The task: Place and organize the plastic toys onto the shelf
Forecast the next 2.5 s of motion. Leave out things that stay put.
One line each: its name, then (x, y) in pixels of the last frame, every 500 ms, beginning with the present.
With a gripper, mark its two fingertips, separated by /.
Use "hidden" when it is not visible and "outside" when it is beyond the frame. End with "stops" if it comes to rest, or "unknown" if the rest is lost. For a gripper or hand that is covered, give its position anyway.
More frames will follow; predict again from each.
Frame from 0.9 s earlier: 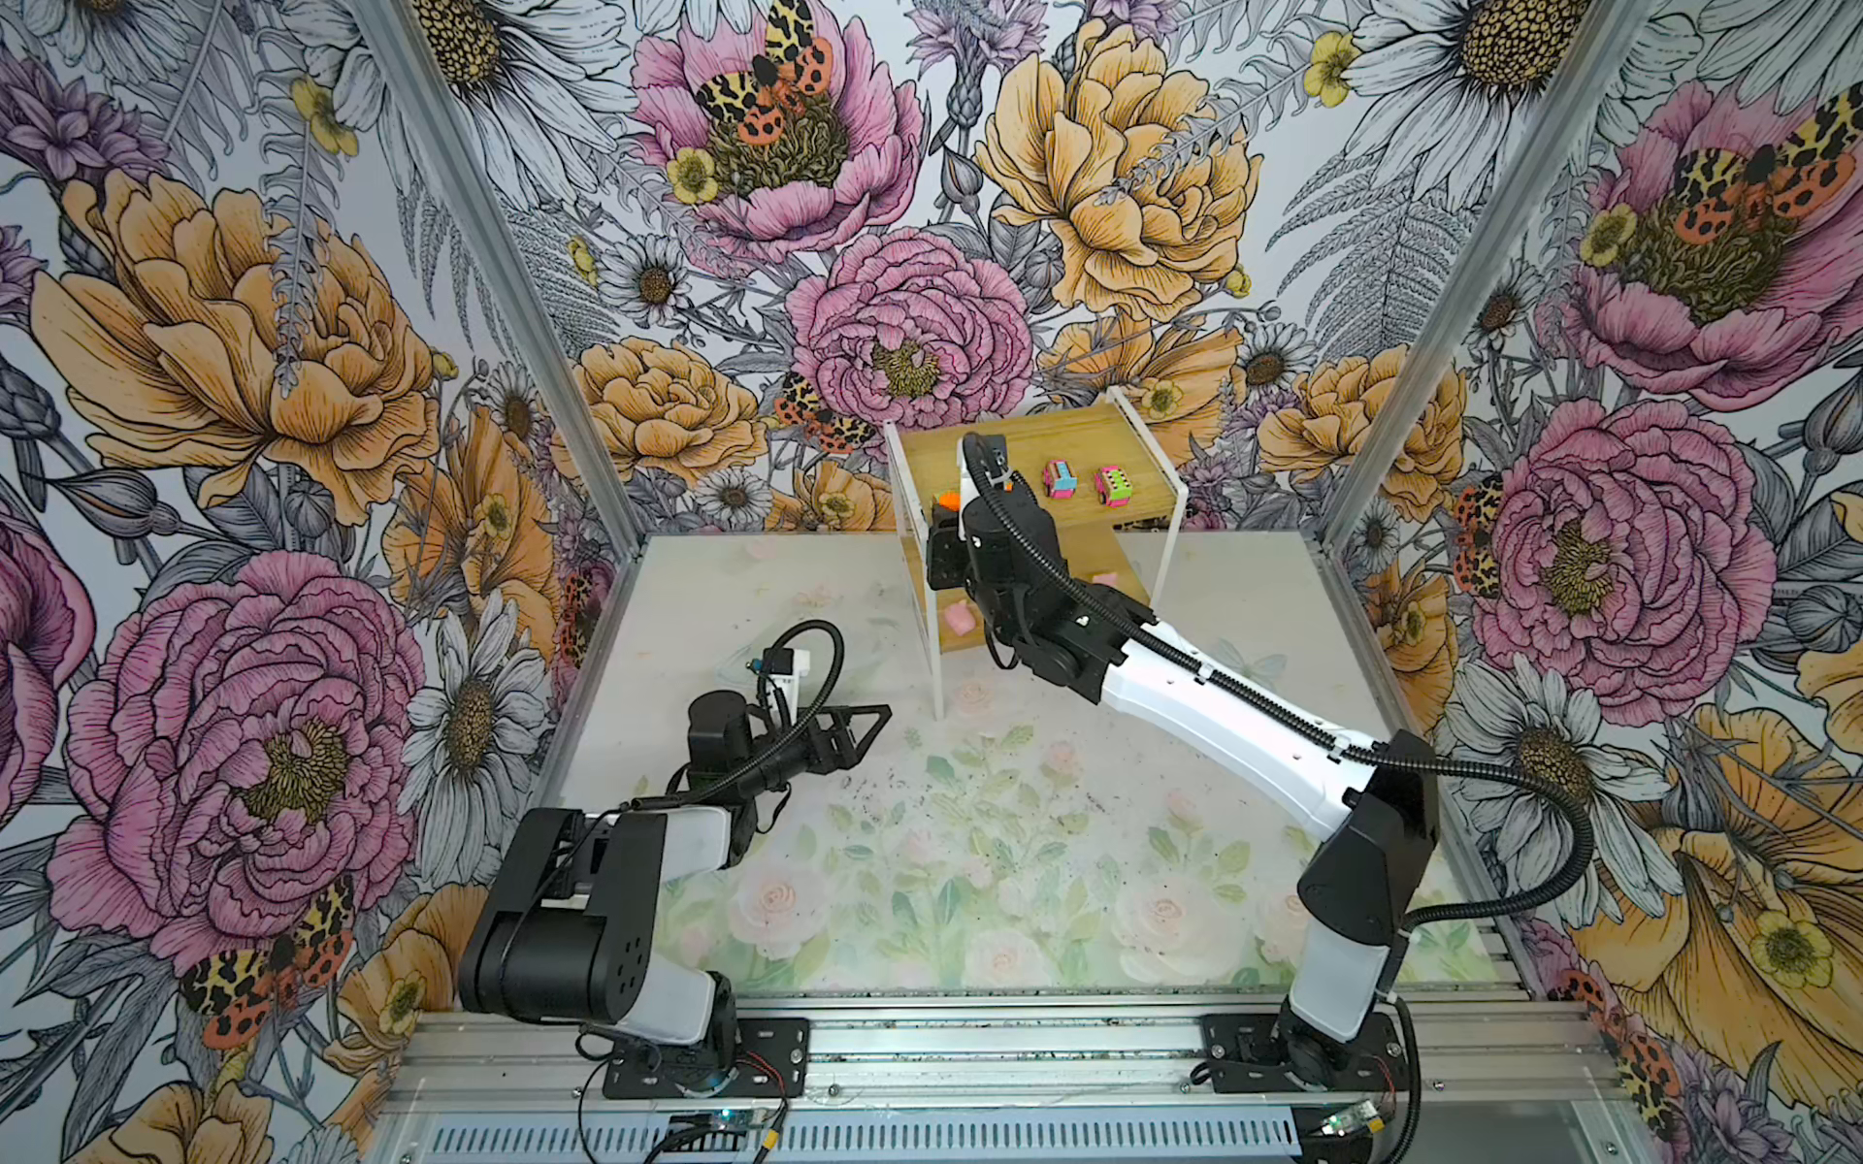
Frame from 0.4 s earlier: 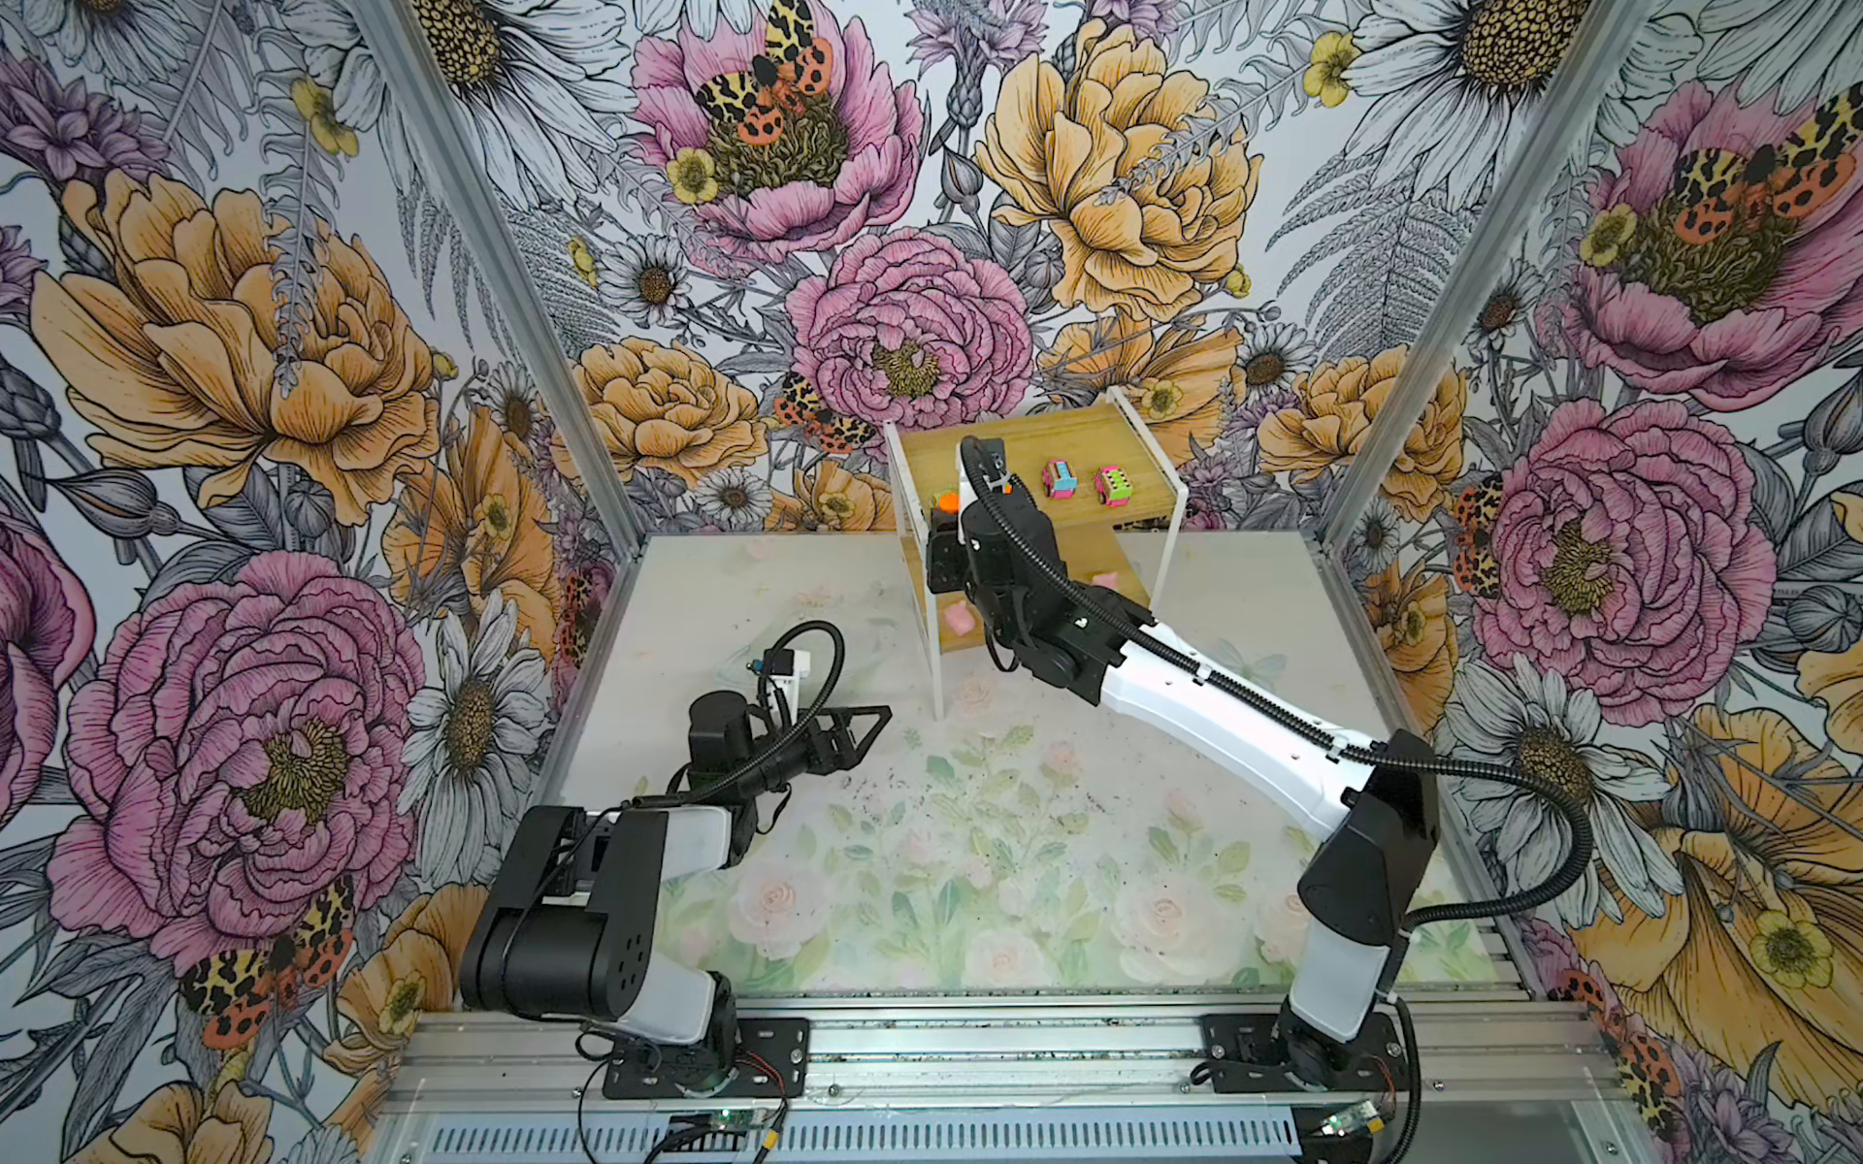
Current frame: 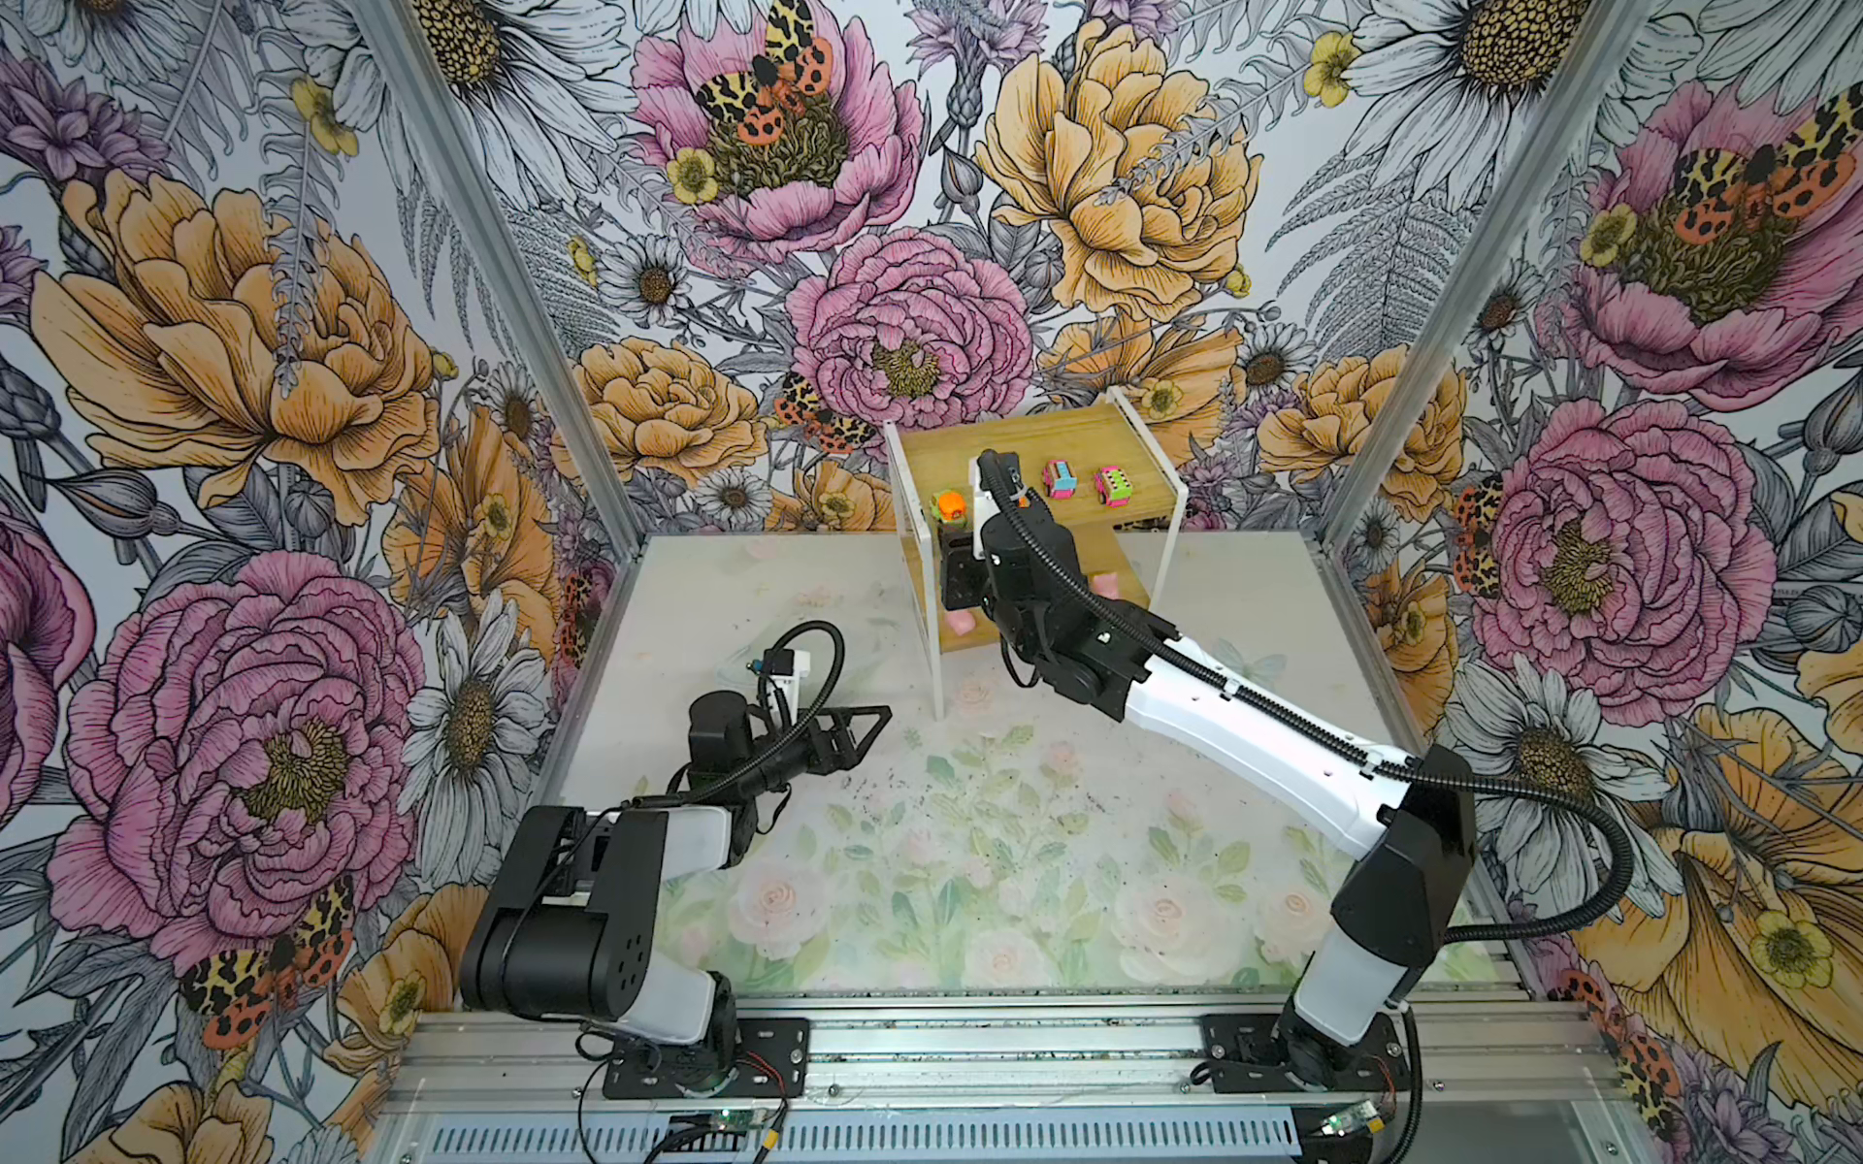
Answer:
robot's left gripper: (853, 713)/(890, 713) (853, 713)/(890, 713) (821, 665)/(871, 667) (715, 670)/(784, 664) (702, 691)/(770, 683) (722, 672)/(791, 675)
robot's right gripper: (943, 529)/(980, 524) (993, 590)/(1035, 577) (1265, 619)/(1323, 619) (1230, 719)/(1278, 718) (1219, 683)/(1265, 684) (1207, 675)/(1278, 678)

